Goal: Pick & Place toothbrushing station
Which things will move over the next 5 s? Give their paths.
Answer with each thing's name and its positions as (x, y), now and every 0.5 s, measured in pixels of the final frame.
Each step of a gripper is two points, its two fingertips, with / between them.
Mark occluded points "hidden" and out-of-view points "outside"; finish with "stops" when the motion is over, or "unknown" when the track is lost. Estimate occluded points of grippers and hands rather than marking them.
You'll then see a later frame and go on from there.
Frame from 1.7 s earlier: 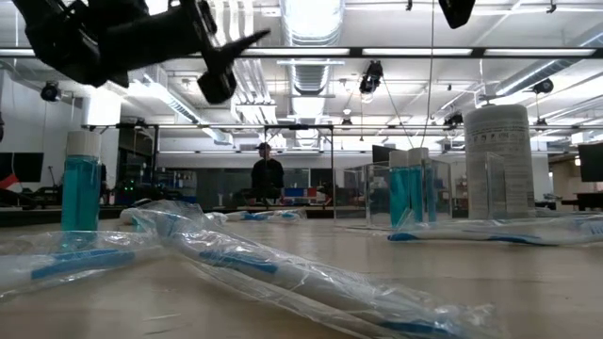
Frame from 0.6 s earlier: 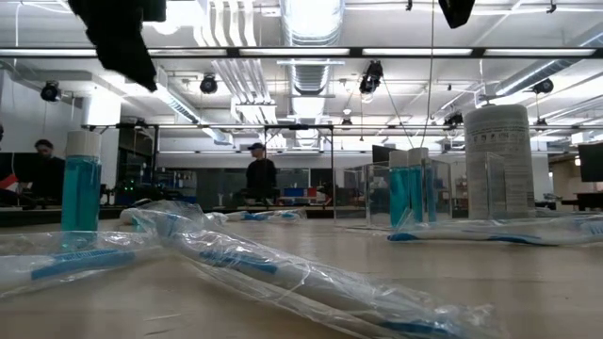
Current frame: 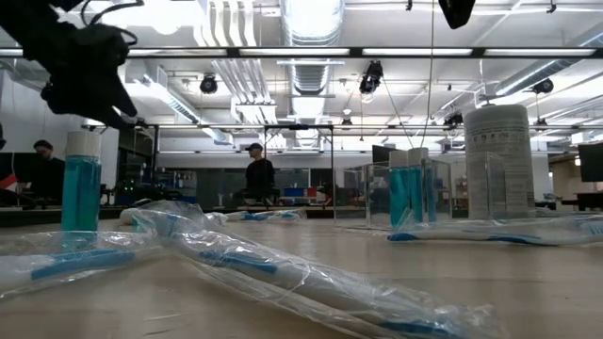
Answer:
robot's left gripper: (123, 125)/(132, 112) (132, 118)/(141, 94) (141, 121)/(157, 100) (136, 134)/(155, 117) (126, 159)/(149, 146) (118, 168)/(146, 151) (133, 173)/(157, 155) (150, 175)/(172, 155) (155, 170)/(173, 149) (147, 174)/(167, 154) (134, 178)/(156, 161)

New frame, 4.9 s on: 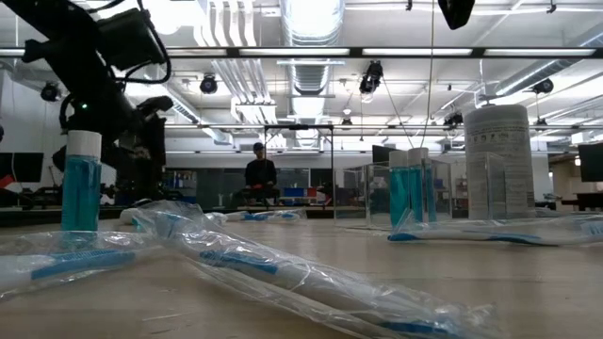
robot's left gripper: (141, 176)/(161, 158) (120, 194)/(147, 181) (110, 190)/(140, 179) (112, 193)/(143, 182) (112, 192)/(142, 181) (105, 205)/(136, 193) (108, 213)/(138, 202) (107, 217)/(132, 208) (113, 216)/(133, 209) (120, 215)/(134, 210) (131, 214)/(143, 208)

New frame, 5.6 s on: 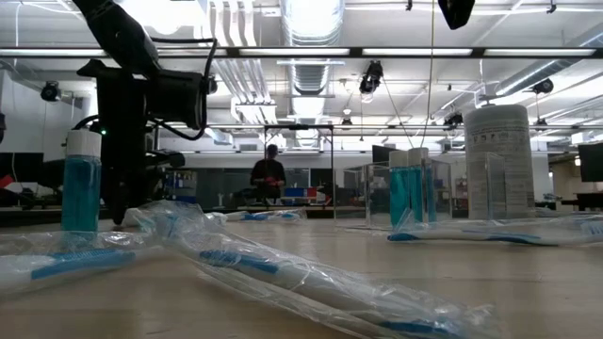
small blue mouthwash bottle: (154, 218) (154, 218) (154, 218) (154, 218) (154, 218) (154, 218) (155, 218) (157, 218) (161, 218) (164, 218) (167, 218)
robot's left gripper: (119, 216)/(133, 212) (114, 218)/(128, 213) (113, 217)/(128, 213) (100, 217)/(116, 214) (100, 217)/(116, 214) (105, 219)/(122, 215) (117, 216)/(143, 209) (120, 220)/(146, 213) (121, 220)/(147, 212) (131, 212)/(155, 205) (146, 194)/(175, 190)

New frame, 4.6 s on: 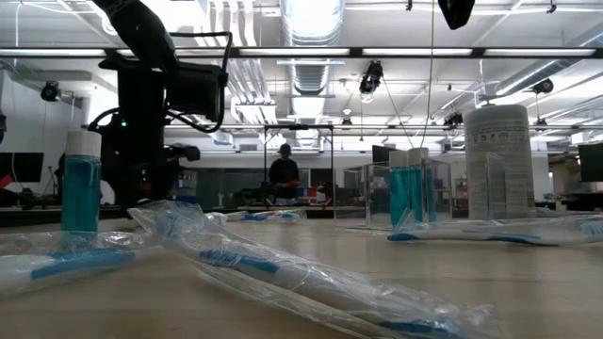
small blue mouthwash bottle: (165, 218) (167, 218) (170, 218) (172, 218) (173, 218) (173, 218) (173, 218) (173, 218) (173, 218) (173, 218) (180, 214)
robot's left gripper: (131, 211)/(155, 203) (149, 191)/(179, 187) (143, 211)/(174, 205) (134, 219)/(164, 212) (149, 187)/(176, 181) (146, 193)/(169, 185) (147, 198)/(169, 189) (149, 205)/(170, 196) (148, 214)/(170, 205) (149, 218)/(171, 209) (154, 217)/(165, 213)

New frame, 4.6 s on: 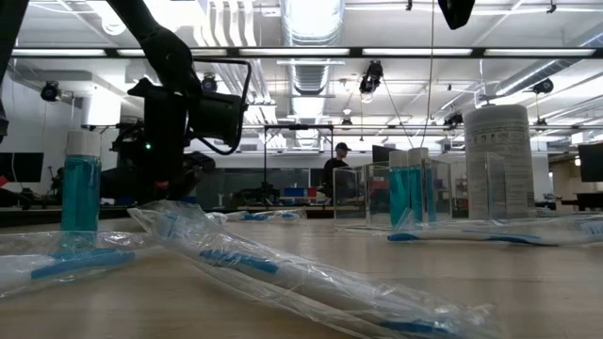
small blue mouthwash bottle: (173, 218) (181, 213) (190, 207) (199, 195) (215, 158) (226, 132) (229, 124) (231, 115) (242, 108) (265, 101) (287, 89)
robot's left gripper: (150, 218)/(170, 209) (155, 217)/(165, 213) (164, 213)/(175, 208) (178, 194)/(189, 190) (204, 150)/(214, 147) (206, 129)/(218, 128) (209, 127)/(221, 126) (225, 111)/(237, 109) (241, 101)/(252, 99) (262, 94)/(274, 92) (290, 83)/(301, 80)

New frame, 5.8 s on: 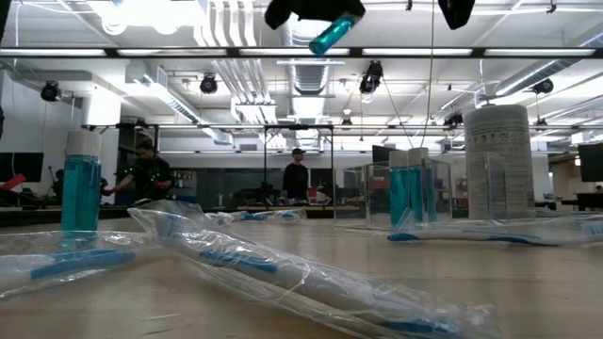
robot's left gripper: (343, 20)/(351, 13) outside outside outside outside outside outside outside outside stops
robot's right gripper: outside outside outside outside outside outside outside outside/(352, 4) outside/(339, 11) outside/(328, 2) outside

